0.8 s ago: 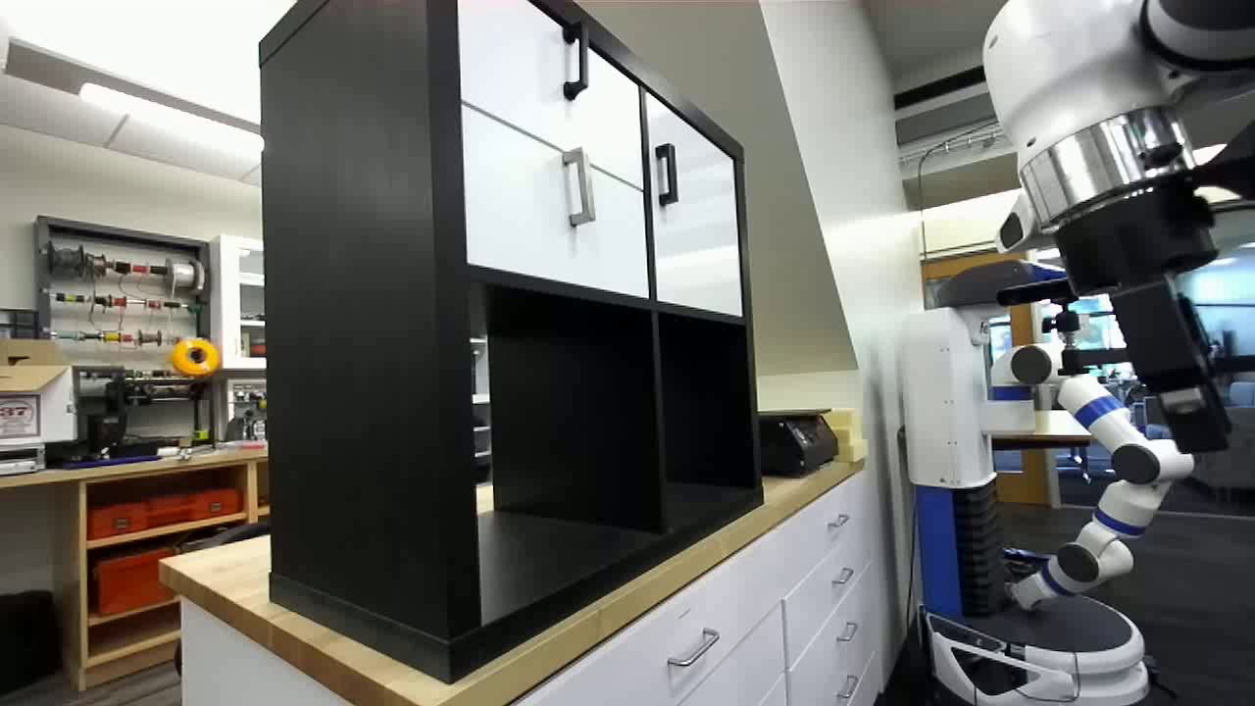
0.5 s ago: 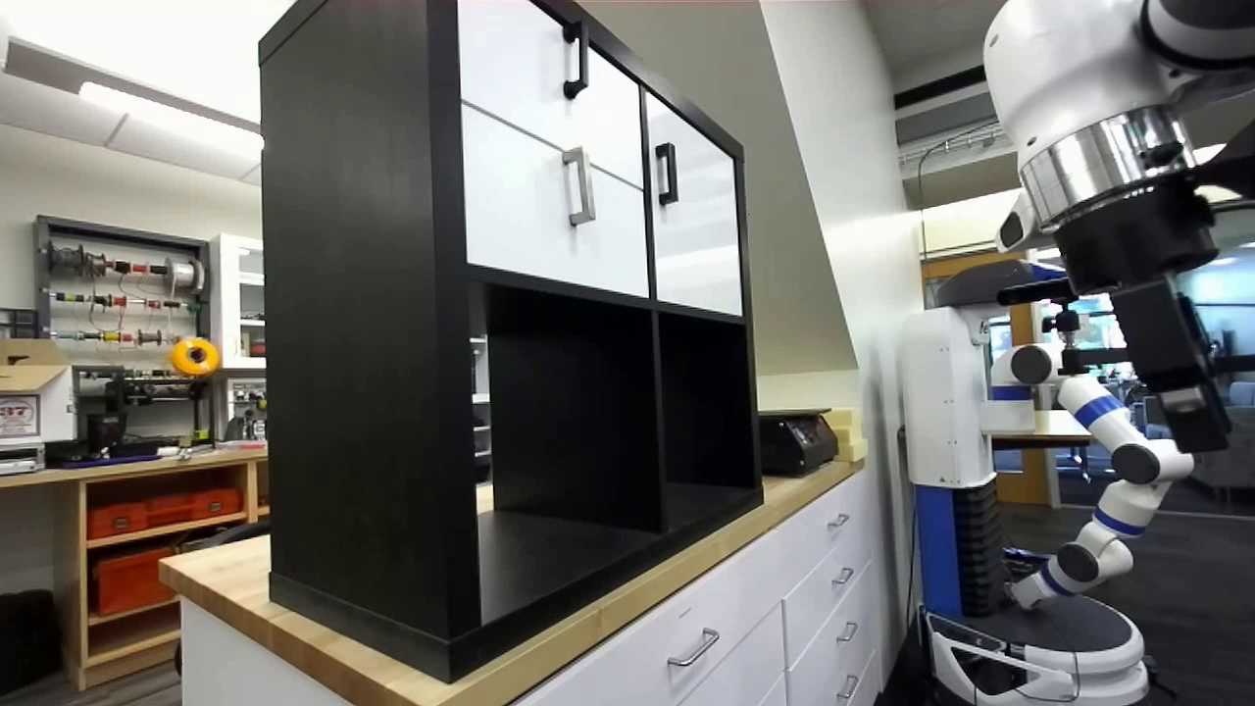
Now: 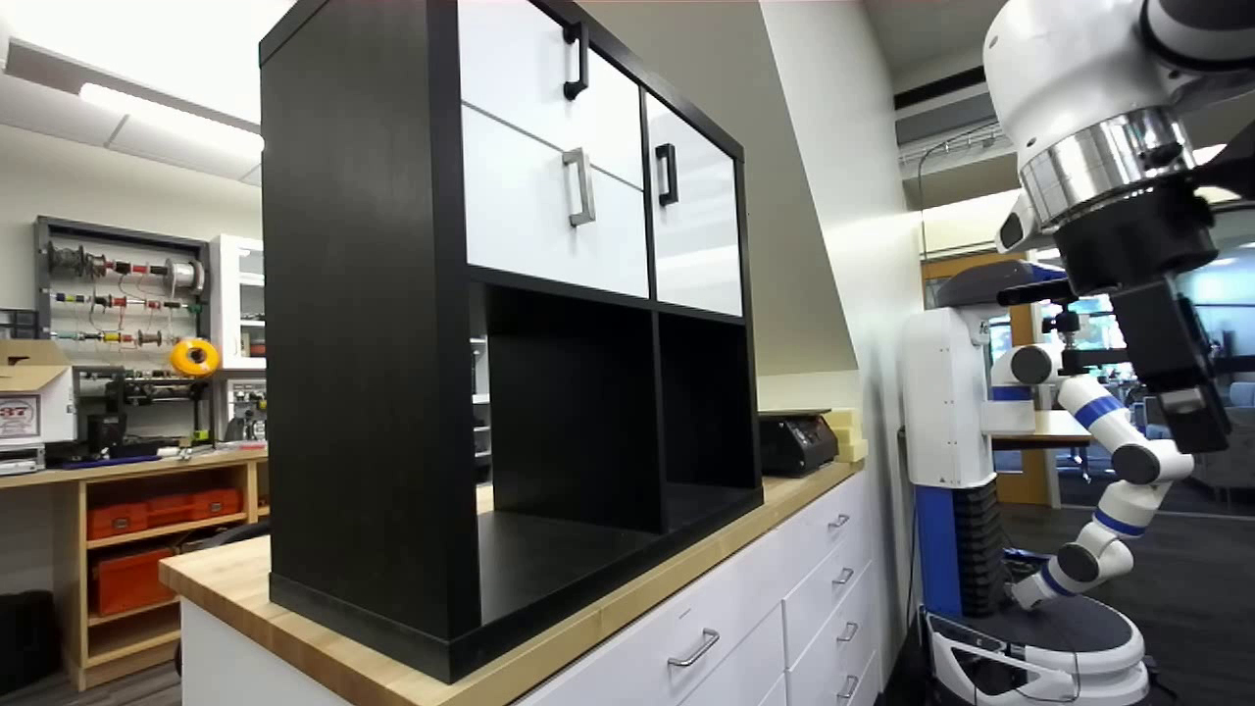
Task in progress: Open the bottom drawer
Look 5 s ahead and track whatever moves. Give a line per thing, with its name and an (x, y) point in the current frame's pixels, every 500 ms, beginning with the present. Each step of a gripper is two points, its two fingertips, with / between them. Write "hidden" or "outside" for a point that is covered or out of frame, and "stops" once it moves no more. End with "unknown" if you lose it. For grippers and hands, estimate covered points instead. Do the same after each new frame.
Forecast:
gripper: (1208, 435)/(1202, 451) (1192, 430)/(1185, 445) (1058, 382)/(1035, 386) (927, 343)/(894, 340) (842, 297)/(802, 289) (817, 288)/(777, 280) (816, 289)/(776, 281) (767, 261)/(725, 252) (713, 234)/(669, 224) (673, 205)/(626, 193) (632, 185)/(583, 169)

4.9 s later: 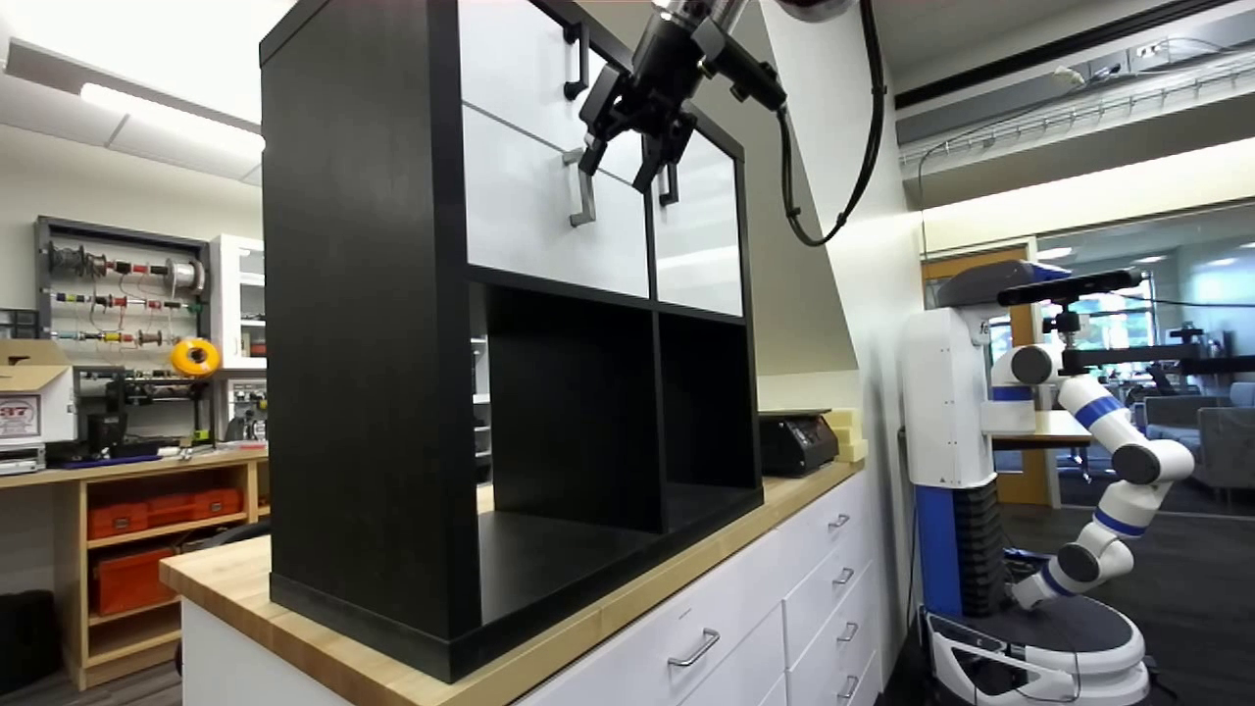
white drawer with silver handle: (555, 210) (555, 210) (555, 210) (555, 210) (555, 210) (557, 209) (567, 205) (586, 199) (614, 189) (644, 178) (647, 177)
gripper: (637, 189)/(588, 174) (622, 186)/(573, 171) (619, 191)/(570, 179) (622, 202)/(578, 193) (595, 204)/(574, 200) (580, 202)/(573, 201) (596, 197)/(589, 195) (629, 186)/(622, 184) (679, 171)/(673, 168) (743, 159)/(736, 155) (824, 264)/(802, 261)

